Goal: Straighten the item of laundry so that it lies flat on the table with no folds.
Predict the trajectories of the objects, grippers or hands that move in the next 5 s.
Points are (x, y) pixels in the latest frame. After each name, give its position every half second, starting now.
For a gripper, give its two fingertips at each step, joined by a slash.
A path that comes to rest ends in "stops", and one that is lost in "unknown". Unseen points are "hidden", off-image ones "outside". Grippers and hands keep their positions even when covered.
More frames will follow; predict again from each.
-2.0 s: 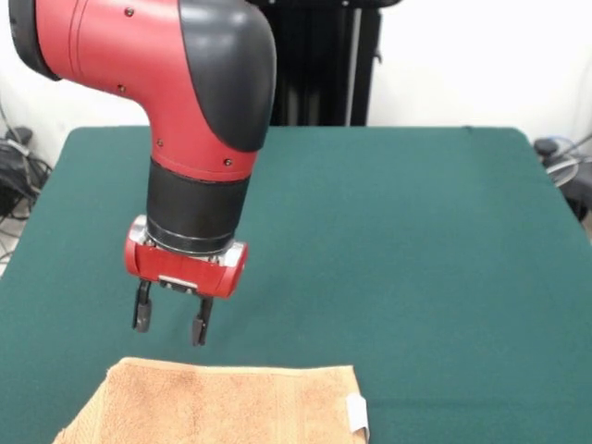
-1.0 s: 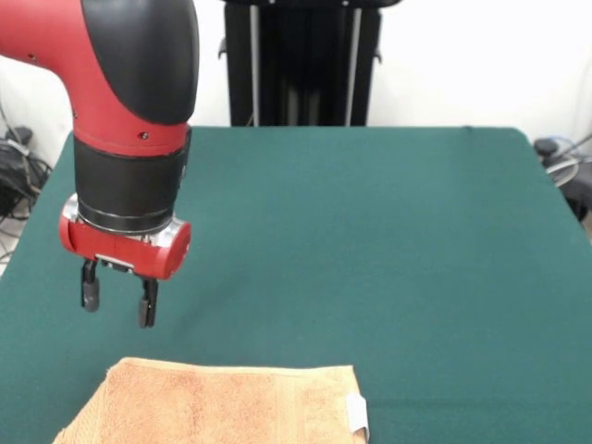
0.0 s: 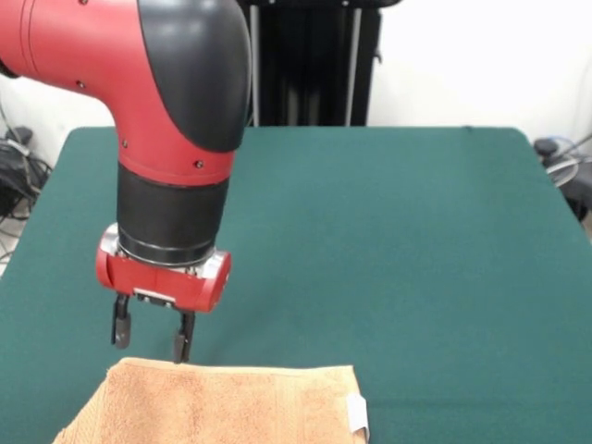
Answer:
gripper: (173, 358)/(130, 348) (170, 361)/(128, 351) (146, 356)/(105, 345) (134, 353)/(93, 342) (130, 355)/(89, 344) (132, 365)/(93, 354) (137, 376)/(99, 365) (137, 381)/(99, 371) stops

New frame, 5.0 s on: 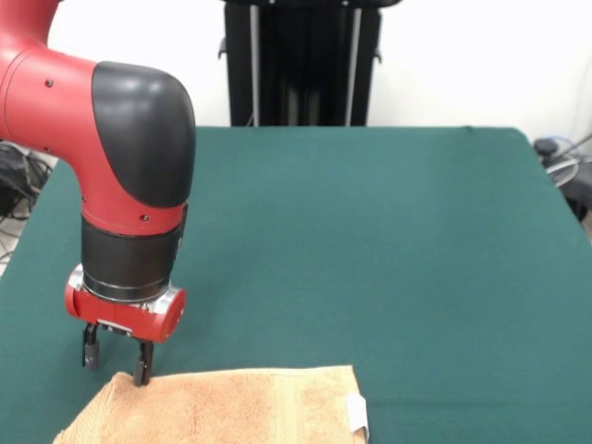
orange towel: (219, 415) (214, 414) (214, 414) (210, 402) stops
gripper: (137, 382)/(99, 371) (121, 377)/(121, 377) (122, 378)/(122, 378) (151, 315)/(151, 315) (196, 244)/(196, 244) (250, 211)/(250, 211) (239, 229)/(239, 229) (190, 265)/(190, 265) (150, 285)/(150, 285) (114, 315)/(107, 314) (117, 338)/(75, 326)

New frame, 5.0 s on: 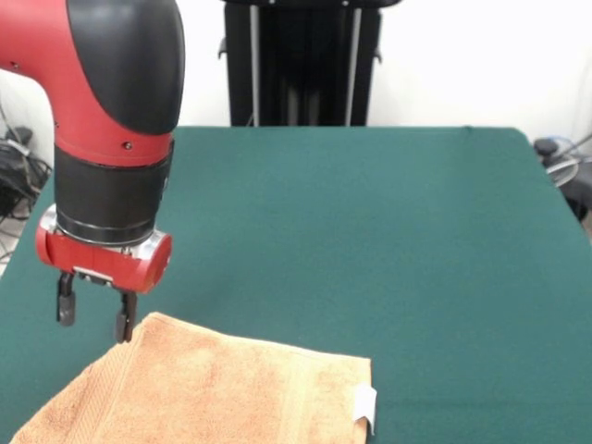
orange towel: (209, 398) (209, 398) (209, 398) (209, 398) (209, 398) (209, 398) (209, 398) (209, 398) (208, 398) (199, 398) (195, 398)
gripper: (118, 337)/(76, 326) (106, 351)/(63, 339) (125, 368)/(84, 357) (152, 373)/(114, 364) (151, 376)/(112, 367) (145, 370)/(106, 360) (144, 359)/(105, 350) (147, 354)/(110, 345) (146, 357)/(109, 348) (129, 358)/(111, 353) (117, 359)/(117, 359)

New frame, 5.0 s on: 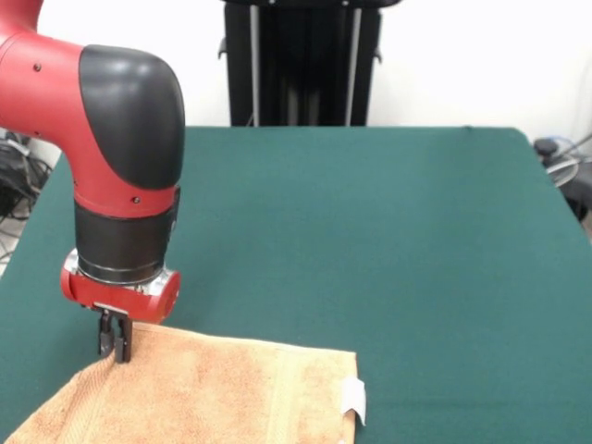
orange towel: (195, 398) (200, 394) (217, 384) (243, 376) (244, 361) (230, 326) (241, 296) (250, 301) stops
gripper: (117, 359)/(117, 359) (127, 345)/(127, 345) (199, 294)/(199, 294) (266, 275)/(266, 275) (273, 249)/(273, 249) (231, 197)/(231, 197) (264, 179)/(264, 179) (281, 190)/(267, 188) (272, 218)/(241, 212) (273, 249)/(240, 243) (266, 264)/(232, 258)

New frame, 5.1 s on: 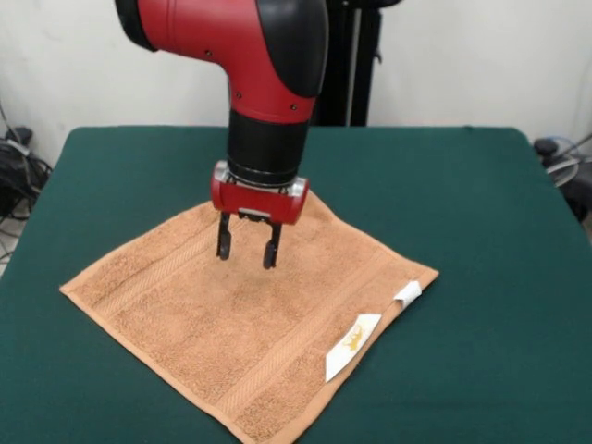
gripper: (266, 264)/(232, 258) (265, 258)/(231, 252) (264, 245)/(230, 238) (271, 229)/(238, 222) (276, 215)/(244, 208) (278, 210)/(247, 203) (276, 198)/(246, 191) (276, 201)/(247, 195) (279, 219)/(251, 212) (279, 219)/(250, 212) (273, 215)/(245, 208)

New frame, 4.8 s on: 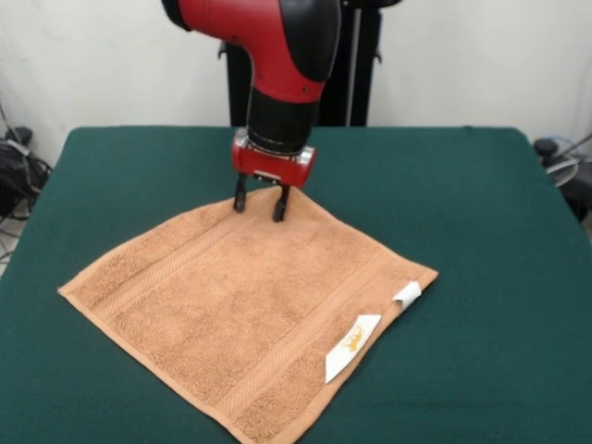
gripper: (277, 219)/(248, 212) (262, 193)/(234, 186) (265, 187)/(238, 180) (266, 187)/(238, 180) (270, 188)/(243, 181) (272, 189)/(244, 181) (269, 193)/(240, 184) (260, 201)/(230, 192) (251, 213)/(219, 203) (280, 218)/(248, 209) (289, 209)/(258, 201)

